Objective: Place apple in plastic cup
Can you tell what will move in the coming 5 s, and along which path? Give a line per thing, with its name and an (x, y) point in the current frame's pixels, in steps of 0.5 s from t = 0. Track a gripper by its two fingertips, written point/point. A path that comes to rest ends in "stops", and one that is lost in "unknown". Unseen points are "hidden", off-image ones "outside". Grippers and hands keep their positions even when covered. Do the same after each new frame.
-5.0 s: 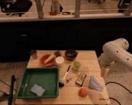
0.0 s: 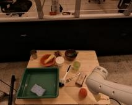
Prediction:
red apple: (83, 93) (83, 93) (83, 93) (83, 93) (83, 93) (83, 93) (84, 91) (85, 89) (86, 87) (87, 85) (88, 83)
robot's right gripper: (97, 98)/(86, 83) (96, 99)/(84, 84) (96, 99)/(84, 85) (95, 99)/(83, 86) (95, 99)/(83, 87) (92, 97)/(80, 85) (91, 97)/(79, 86) (88, 95)/(82, 89) (86, 89)/(85, 88) (87, 83)/(86, 82) (87, 80)/(85, 78)

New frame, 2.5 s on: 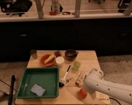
red apple: (83, 93) (84, 91) (85, 89) (86, 87) (87, 85) (88, 83) (88, 81) (88, 80) (87, 79) (87, 78) (87, 77)
robot's right gripper: (92, 97)/(80, 85) (91, 97)/(79, 86) (88, 95)/(82, 89) (86, 89)/(85, 88) (87, 83)/(86, 82) (87, 80)/(85, 78) (87, 77)/(85, 75) (87, 76)/(84, 73) (86, 74)/(85, 72) (88, 74)/(84, 71) (87, 73)/(84, 71)

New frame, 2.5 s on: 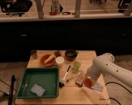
red apple: (88, 83) (88, 81) (88, 80) (87, 79) (87, 78) (87, 77) (87, 75) (87, 74) (87, 73) (87, 72) (86, 71)
robot's right gripper: (87, 80)/(85, 78) (87, 77)/(85, 75) (87, 76)/(84, 73) (86, 74)/(85, 72) (88, 74)/(84, 71) (87, 73)/(84, 71) (86, 71)/(85, 70) (86, 71)/(84, 69) (85, 70)/(84, 69) (85, 69)/(84, 68) (85, 68)/(84, 67)

